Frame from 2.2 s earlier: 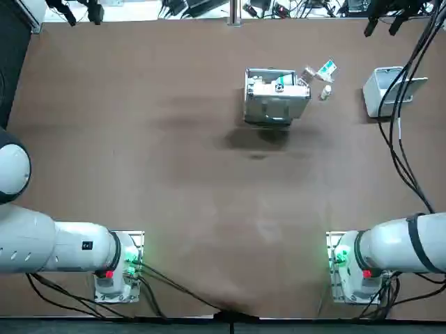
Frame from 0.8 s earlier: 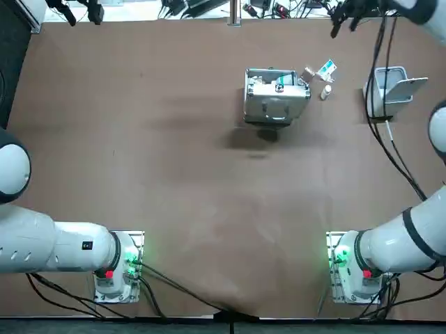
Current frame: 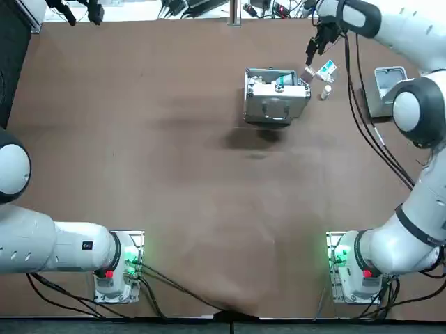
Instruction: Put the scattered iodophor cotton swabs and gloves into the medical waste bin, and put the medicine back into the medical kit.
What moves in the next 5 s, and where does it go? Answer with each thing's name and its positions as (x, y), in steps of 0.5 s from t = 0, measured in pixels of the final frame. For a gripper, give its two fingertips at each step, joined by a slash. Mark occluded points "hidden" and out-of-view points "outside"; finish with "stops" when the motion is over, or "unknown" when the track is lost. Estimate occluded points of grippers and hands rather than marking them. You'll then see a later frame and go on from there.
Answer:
white and teal packet: (326, 70) (326, 70) (326, 70) (326, 70) (326, 70) (326, 70) (327, 71) (330, 67) (339, 56) (347, 45) (373, 46)
right gripper: (308, 65)/(320, 54) (307, 71)/(317, 58) (311, 74)/(320, 61) (314, 77)/(322, 64) (316, 80)/(323, 68) (319, 82)/(325, 71) (321, 81)/(325, 73) (326, 74)/(328, 70) (333, 61)/(335, 57) (340, 47)/(343, 44) (364, 44)/(367, 42)

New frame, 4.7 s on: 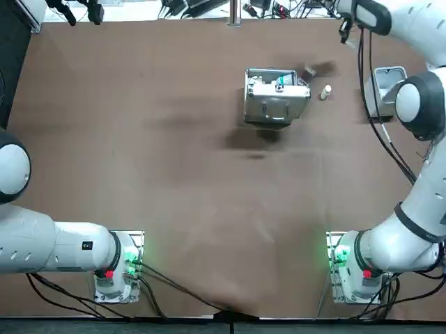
white and teal packet: (350, 41) (384, 48) (399, 63) (395, 73) (394, 81) hidden hidden hidden hidden hidden hidden
right gripper: (343, 42)/(345, 40) (375, 45)/(378, 43) (394, 59)/(397, 57) (389, 72)/(392, 70) (392, 79)/(394, 77) (393, 80)/(397, 73) (390, 78)/(395, 68) (371, 65)/(377, 54) (337, 54)/(345, 45) (309, 61)/(321, 56) (298, 74)/(310, 71)

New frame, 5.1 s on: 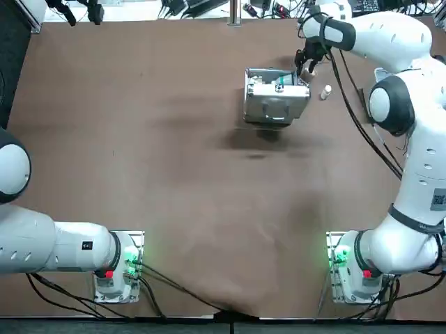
clear packet of iodophor swabs: (307, 75) (307, 75) (307, 75) (307, 75) (307, 76) (307, 77) (308, 78) (309, 79) (308, 76) (309, 68) (322, 52)
right gripper: (298, 75)/(311, 72) (300, 83)/(311, 82) (298, 84)/(309, 83) (299, 84)/(308, 83) (300, 84)/(307, 84) (301, 85)/(306, 84) (302, 85)/(305, 85) (302, 85)/(305, 85) (302, 79)/(305, 79) (304, 70)/(307, 70) (317, 54)/(320, 53)

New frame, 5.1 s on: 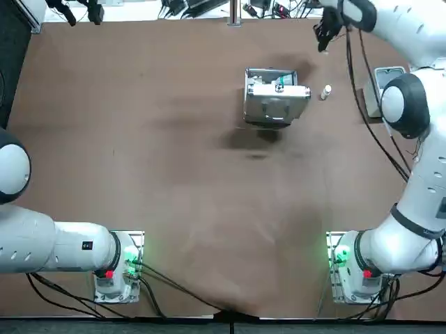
clear packet of iodophor swabs: (324, 49) (367, 47) (394, 63) (395, 79) hidden hidden hidden hidden hidden hidden hidden
right gripper: (320, 51)/(323, 50) (362, 47)/(365, 47) (389, 62)/(392, 62) (392, 79)/(395, 79) (388, 77)/(399, 77) (373, 56)/(390, 55) (350, 49)/(367, 48) (331, 60)/(348, 59) (318, 74)/(334, 75) (320, 86)/(336, 86) (321, 88)/(333, 88)

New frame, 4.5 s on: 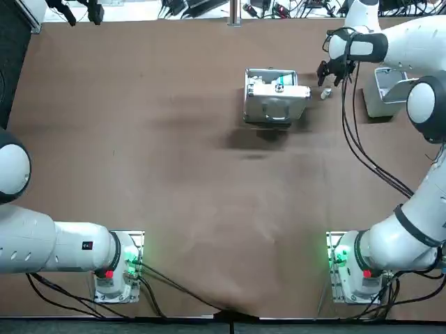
small white medicine bottle: (325, 92) (325, 92) (325, 92) (322, 75) (301, 50) (278, 59) (275, 67) (271, 75) (269, 78) stops
right gripper: (320, 86)/(336, 86) (321, 88)/(333, 88) (323, 91)/(331, 91) (320, 72)/(328, 73) (299, 47)/(308, 48) (275, 56)/(284, 58) (271, 64)/(280, 66) (268, 72)/(276, 74) (265, 74)/(277, 75) (264, 69)/(280, 72) (274, 50)/(292, 55)

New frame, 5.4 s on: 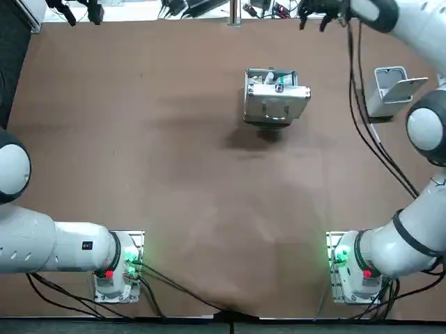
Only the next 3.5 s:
right gripper: (302, 29)/(321, 31) (337, 22)/(360, 20) (359, 20)/(383, 18) (368, 24)/(393, 23) (371, 32)/(395, 32) (371, 35)/(395, 36) stops

